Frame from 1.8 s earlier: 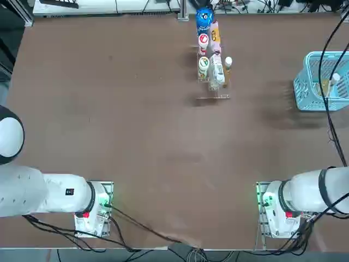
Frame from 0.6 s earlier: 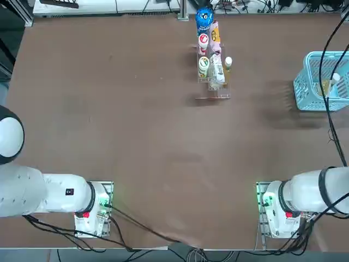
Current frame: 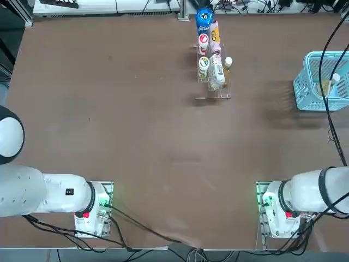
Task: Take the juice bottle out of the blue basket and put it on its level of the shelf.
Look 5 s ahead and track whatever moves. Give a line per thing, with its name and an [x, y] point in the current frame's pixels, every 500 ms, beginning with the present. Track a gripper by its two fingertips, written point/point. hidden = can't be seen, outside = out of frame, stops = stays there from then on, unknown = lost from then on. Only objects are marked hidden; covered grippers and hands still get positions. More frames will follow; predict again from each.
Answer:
right gripper: [314, 13]/[335, 12] [318, 14]/[340, 14] [325, 16]/[345, 17] [336, 23]/[348, 25] [343, 32]/[348, 36] [343, 47]/[348, 52] [336, 61]/[348, 67] [332, 70]/[348, 76] [331, 74]/[348, 80] [328, 77]/[346, 83] [326, 78]/[344, 84]

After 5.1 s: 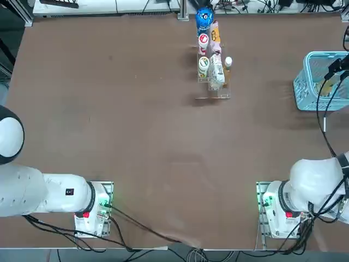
yellow juice bottle with white cap: [327, 86] [327, 86] [327, 86] [327, 86] [327, 86] [328, 86] [328, 86] [331, 80] [331, 68] [326, 50] [322, 32]
right gripper: [326, 79]/[344, 85] [324, 80]/[342, 86] [322, 82]/[340, 88] [322, 83]/[340, 88] [323, 83]/[338, 86] [326, 82]/[335, 85] [326, 82]/[335, 85] [331, 75]/[341, 78] [332, 61]/[342, 65] [327, 42]/[338, 45] [322, 23]/[334, 26]

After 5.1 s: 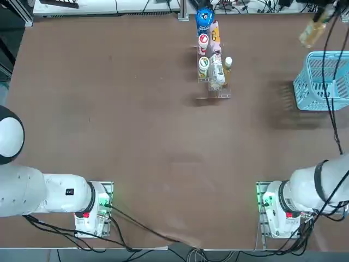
yellow juice bottle with white cap: [315, 29] [289, 25] [275, 27] [265, 30] [255, 32] [245, 36] [237, 41] [231, 45] [228, 48] [227, 50] [226, 51]
right gripper: [315, 21]/[326, 23] [288, 16]/[299, 17] [273, 19]/[284, 19] [264, 24]/[272, 22] [255, 28]/[261, 25] [246, 33]/[251, 28] [240, 40]/[242, 34] [235, 44]/[234, 37] [232, 45]/[231, 38] [230, 48]/[229, 40] [230, 50]/[228, 42]

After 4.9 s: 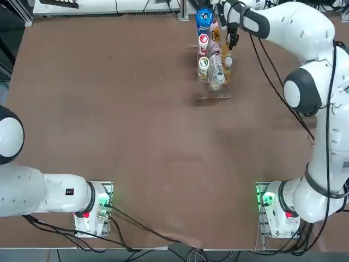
right gripper: [230, 50]/[228, 42] [229, 50]/[228, 42] [227, 51]/[226, 43] [226, 53]/[225, 44] [227, 54]/[226, 44] [229, 52]/[228, 40] [231, 49]/[230, 35] [246, 30]/[252, 21] [257, 16]/[269, 9] outside outside

